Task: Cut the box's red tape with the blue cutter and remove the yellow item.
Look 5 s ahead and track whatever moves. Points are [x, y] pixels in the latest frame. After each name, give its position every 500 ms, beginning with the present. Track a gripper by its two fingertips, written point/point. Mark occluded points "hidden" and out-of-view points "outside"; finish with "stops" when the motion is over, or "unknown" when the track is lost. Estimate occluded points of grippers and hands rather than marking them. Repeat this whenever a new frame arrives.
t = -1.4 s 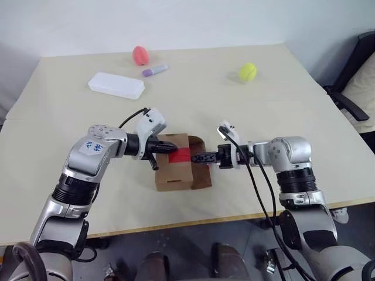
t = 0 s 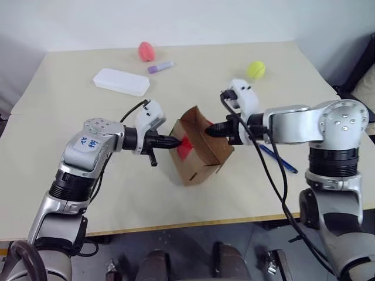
brown cardboard box with red tape: [199, 148] [199, 142] [197, 141] [202, 140] [208, 142] [208, 145] [208, 147] [211, 145] [215, 143] [220, 143] [219, 144]
yellow toy: hidden hidden hidden hidden hidden hidden [197, 153] [197, 152] [197, 153] [201, 152] [204, 143]
left gripper: [181, 143]/[179, 141] [184, 148]/[182, 147] [191, 146]/[189, 144] [198, 142]/[196, 141] [198, 144]/[196, 142] [185, 156]/[184, 153] [176, 165]/[175, 162] [169, 161]/[167, 155] [174, 154]/[171, 137] [200, 153]/[200, 129] [207, 148]/[207, 134]
right gripper: [204, 132]/[206, 129] [201, 128]/[203, 125] [199, 129]/[202, 125] [208, 127]/[210, 123] [221, 130]/[223, 126] [227, 140]/[228, 137] [228, 148]/[230, 146] [235, 142]/[245, 134] [258, 143]/[276, 123] [265, 163]/[280, 134] [275, 170]/[295, 140]

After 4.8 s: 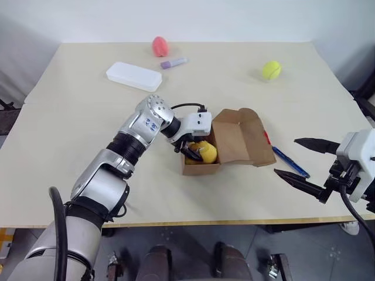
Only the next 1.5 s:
brown cardboard box with red tape: [220, 143] [217, 144] [209, 143] [214, 143]
yellow toy: [201, 152] [209, 129] [118, 107] [83, 130]
left gripper: [203, 160]/[204, 142] [213, 131]/[210, 121] [122, 107]/[119, 101] [93, 131]/[84, 122]
right gripper: [274, 170]/[294, 140] [278, 172]/[298, 140] [275, 157]/[290, 122] [276, 142]/[283, 110]

